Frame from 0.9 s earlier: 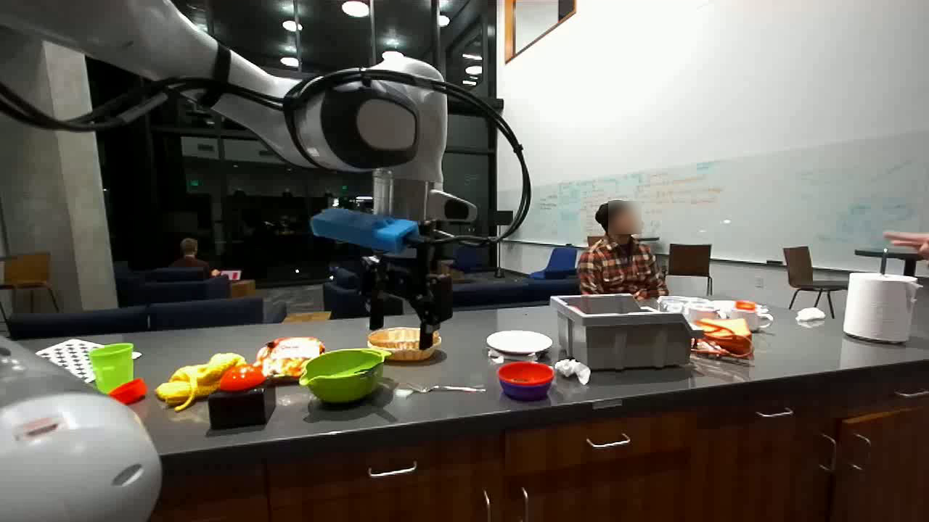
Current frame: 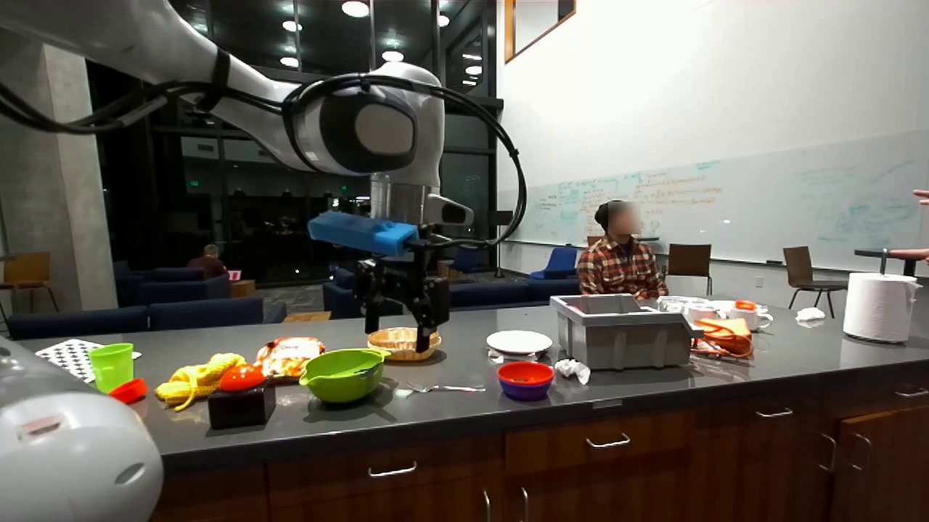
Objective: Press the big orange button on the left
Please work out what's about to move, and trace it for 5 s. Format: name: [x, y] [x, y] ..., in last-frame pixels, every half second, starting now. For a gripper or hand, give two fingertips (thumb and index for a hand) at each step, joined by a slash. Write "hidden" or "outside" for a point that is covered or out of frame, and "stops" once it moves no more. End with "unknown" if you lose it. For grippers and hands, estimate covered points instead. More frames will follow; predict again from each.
human hand on the right: [919, 202]/[913, 191] [921, 223]/[905, 214] [921, 241]/[903, 233] [923, 245]/[913, 240] outside outside outside outside outside outside outside
gripper: [423, 352]/[376, 335] [377, 373]/[321, 363] [316, 401]/[253, 403] [259, 389]/[193, 401] [230, 370]/[169, 389] [223, 375]/[161, 394] [255, 342]/[201, 358] [253, 340]/[203, 357] [226, 356]/[193, 368] [212, 356]/[209, 357] [219, 346]/[218, 346]

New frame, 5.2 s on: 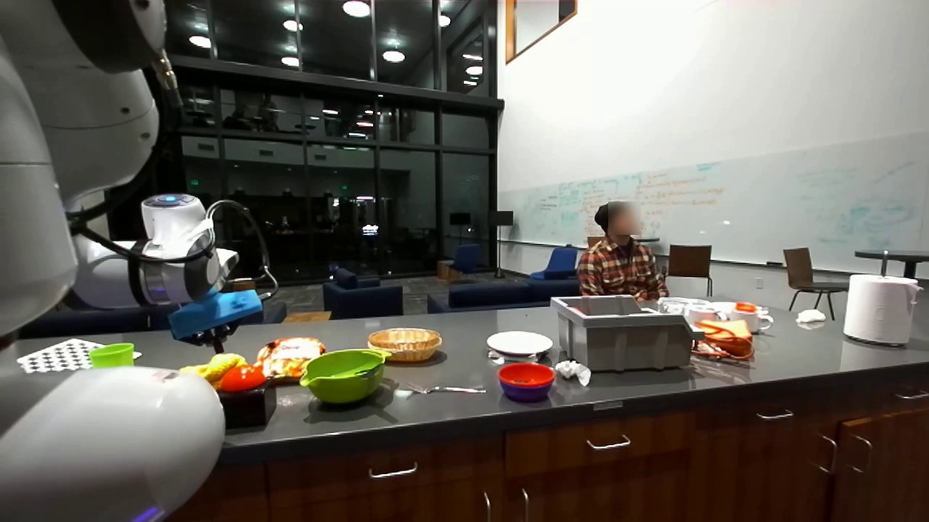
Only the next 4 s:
human hand on the left: outside outside outside outside [642, 260]/[636, 262] [638, 243]/[633, 238] [639, 241]/[634, 236] stops
gripper: [221, 349]/[221, 350] [230, 365]/[229, 365] [236, 369]/[235, 369] [236, 363]/[235, 364] [237, 367]/[237, 367] [238, 367]/[237, 367] [238, 367]/[238, 367] [238, 366]/[238, 366] [226, 363]/[226, 363]

